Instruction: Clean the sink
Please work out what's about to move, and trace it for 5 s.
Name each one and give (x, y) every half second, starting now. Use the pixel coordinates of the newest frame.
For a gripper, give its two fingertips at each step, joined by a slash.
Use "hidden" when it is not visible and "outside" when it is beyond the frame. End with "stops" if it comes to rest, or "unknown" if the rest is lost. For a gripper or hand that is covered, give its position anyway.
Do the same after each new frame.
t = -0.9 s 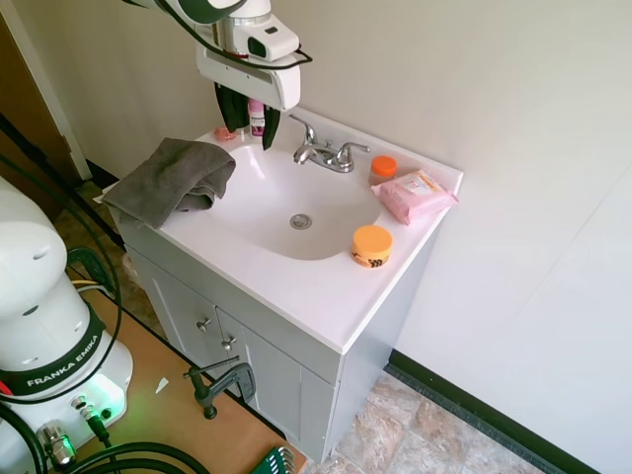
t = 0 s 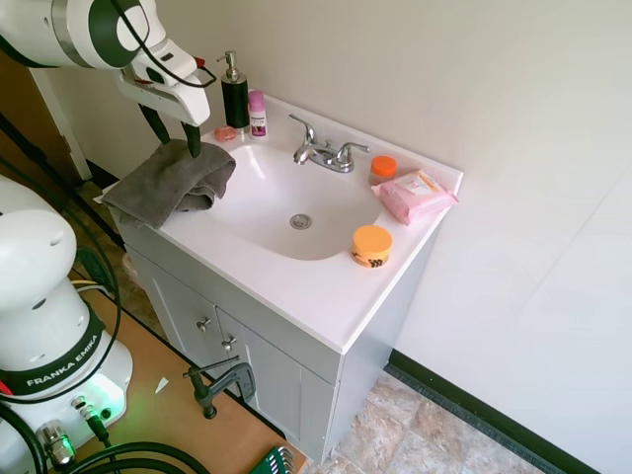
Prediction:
gray towel: (172, 181) (173, 182) (174, 185) (173, 185) (177, 186) (192, 185) (208, 186) (239, 211) (276, 229) (303, 235) (304, 230)
gripper: (194, 154)/(167, 141) (189, 181)/(162, 167) (192, 185)/(166, 173) (186, 183)/(168, 173) (184, 181)/(177, 176) (200, 178)/(197, 173) (216, 181)/(214, 176) (242, 210)/(239, 204) (279, 234)/(274, 230) (319, 239)/(313, 236) (316, 226)/(310, 223)

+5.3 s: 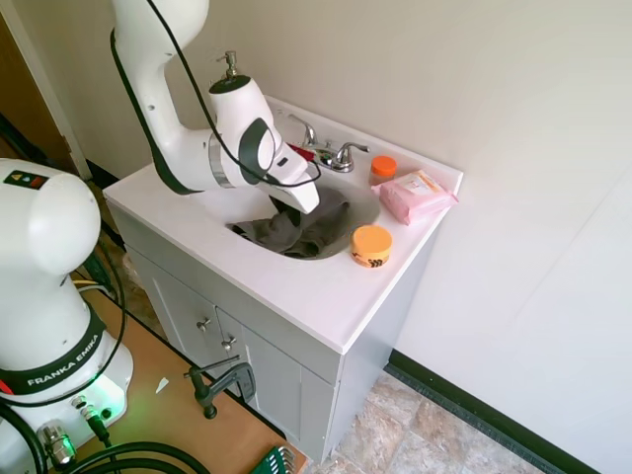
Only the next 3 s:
gray towel: (294, 224) (259, 210) (233, 195) (213, 173) (187, 179) (160, 173) (158, 180)
gripper: (297, 219)/(292, 216) (261, 207)/(256, 203) (232, 195)/(228, 190) (219, 163)/(215, 158) (196, 169)/(191, 164) (160, 160)/(154, 156) (166, 158)/(152, 149)

